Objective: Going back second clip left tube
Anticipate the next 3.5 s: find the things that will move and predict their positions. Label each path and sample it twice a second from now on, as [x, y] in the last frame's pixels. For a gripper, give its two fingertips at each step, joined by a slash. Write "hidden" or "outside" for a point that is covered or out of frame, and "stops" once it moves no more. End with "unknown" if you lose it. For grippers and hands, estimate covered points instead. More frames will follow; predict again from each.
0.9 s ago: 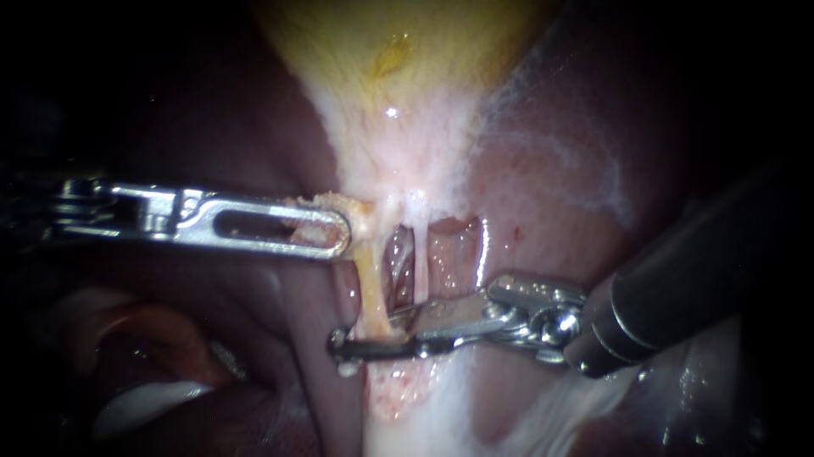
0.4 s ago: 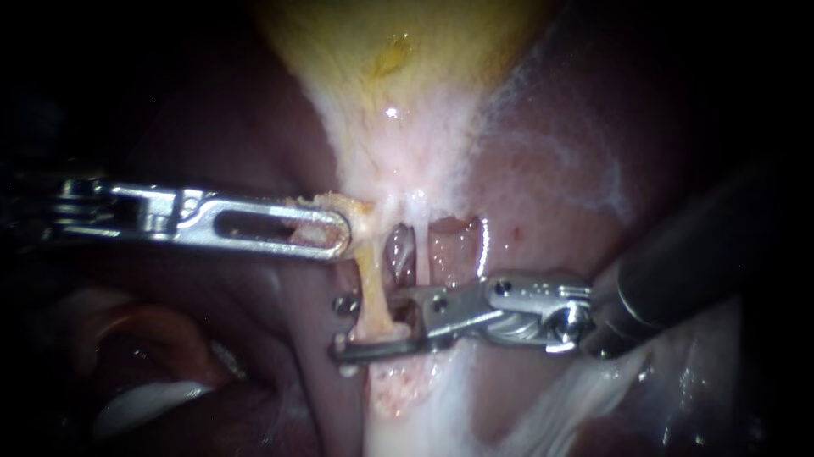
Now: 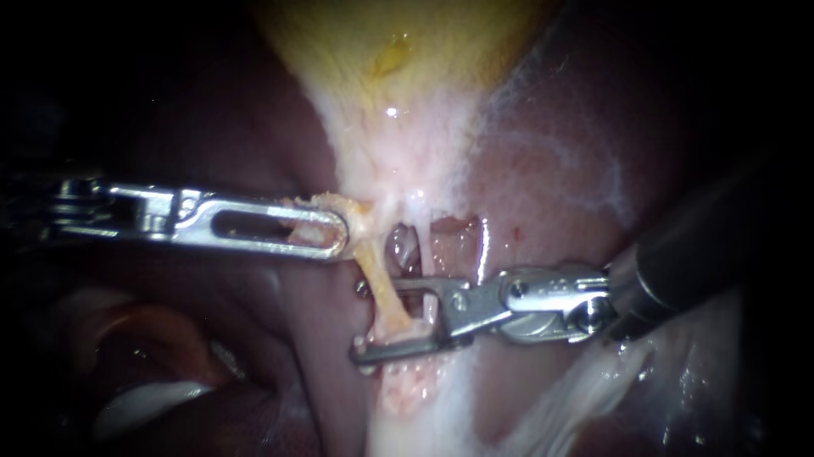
white surgical clip: [392, 338] [402, 331] [406, 328] [384, 333] stops
white surgical clip: [393, 354] [408, 345] [411, 344] [387, 350] [376, 353] stops
left gripper: [348, 236]/[341, 227] [346, 236]/[338, 227] [345, 236]/[337, 227] [344, 236]/[336, 227] [343, 236]/[335, 227] [353, 234]/[345, 225] [370, 231]/[361, 222] [380, 228]/[371, 220]
right gripper: [359, 287]/[356, 363] [387, 288]/[380, 366] [396, 284]/[387, 363] [421, 264]/[415, 340] [452, 240]/[450, 318] [475, 226]/[477, 306] [491, 221]/[495, 302] [501, 218]/[505, 300]

